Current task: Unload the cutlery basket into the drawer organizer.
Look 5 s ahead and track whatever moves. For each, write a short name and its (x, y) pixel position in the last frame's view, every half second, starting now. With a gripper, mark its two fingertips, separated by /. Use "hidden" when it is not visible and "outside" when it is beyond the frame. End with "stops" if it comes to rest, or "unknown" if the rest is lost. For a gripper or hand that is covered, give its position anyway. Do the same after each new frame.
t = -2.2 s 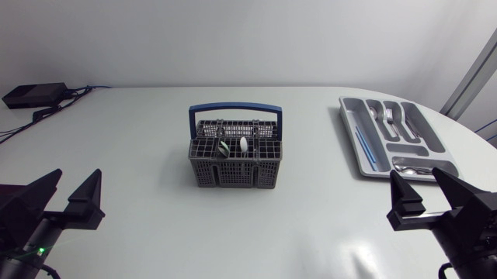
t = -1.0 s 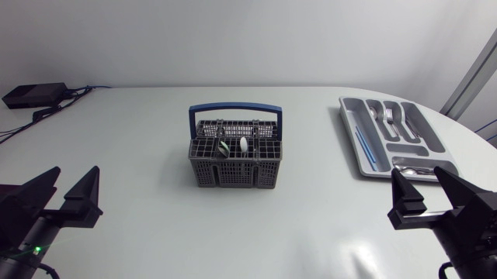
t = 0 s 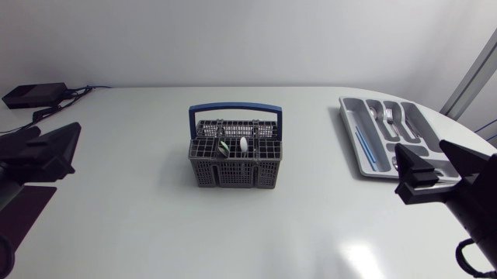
robot's left gripper: (45, 134)/(88, 131) (80, 115)/(123, 111) (128, 112)/(169, 102) (168, 135)/(207, 121) (184, 143)/(223, 127) (191, 146)/(231, 132) (199, 156)/(237, 145) (206, 159)/(242, 147) (214, 158)/(234, 151) (215, 161)/(228, 155) (218, 162)/(226, 158)
robot's right gripper: (392, 146)/(439, 144) (377, 118)/(423, 115) (353, 122)/(395, 121) (334, 134)/(373, 136) (315, 147)/(354, 150) (305, 146)/(345, 151) (297, 155)/(337, 157) (295, 158)/(333, 159) (287, 163)/(324, 164) (282, 165)/(318, 166) (280, 168)/(317, 168)

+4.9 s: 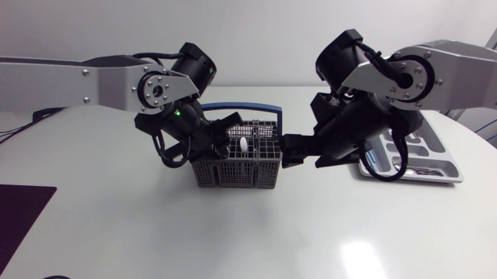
metal spoon: (224, 159) (224, 159) (224, 159) (224, 157) (222, 149) (222, 140) (230, 137) (247, 142) (254, 144) (257, 145) (259, 147)
robot's left gripper: (217, 162)/(227, 158) (220, 159)/(228, 156) (225, 158)/(228, 157) (225, 156)/(226, 156) (227, 143)/(228, 142) (221, 131)/(223, 130) (229, 127)/(230, 126) (250, 136)/(251, 135) (257, 140)/(258, 138) stops
robot's right gripper: (281, 168)/(317, 168) (279, 170)/(315, 169) (279, 170)/(315, 170) (278, 173)/(314, 171) (276, 175)/(312, 173) (278, 178)/(315, 175) (268, 159)/(303, 154) (255, 160)/(284, 142) (250, 165)/(273, 144) (253, 155)/(263, 146) (253, 151)/(254, 150)

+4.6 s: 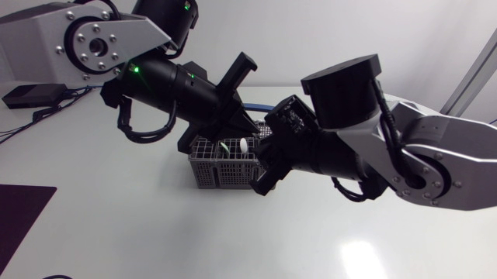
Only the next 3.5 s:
metal spoon: (258, 145) (259, 148) (261, 150) (282, 151) (314, 153) (360, 161) (390, 167) (414, 166)
robot's left gripper: (258, 140)/(260, 139) (259, 140)/(260, 138) (256, 151)/(279, 125) (227, 153)/(261, 120) (210, 149)/(245, 121) (204, 150)/(239, 128) (190, 155)/(227, 140) (177, 144)/(220, 136)
robot's right gripper: (253, 153)/(261, 145) (253, 151)/(254, 150) (253, 155)/(253, 155) (270, 154)/(270, 154) (307, 158)/(307, 158) (352, 170)/(352, 170) (380, 175)/(380, 175) (415, 171)/(415, 171)

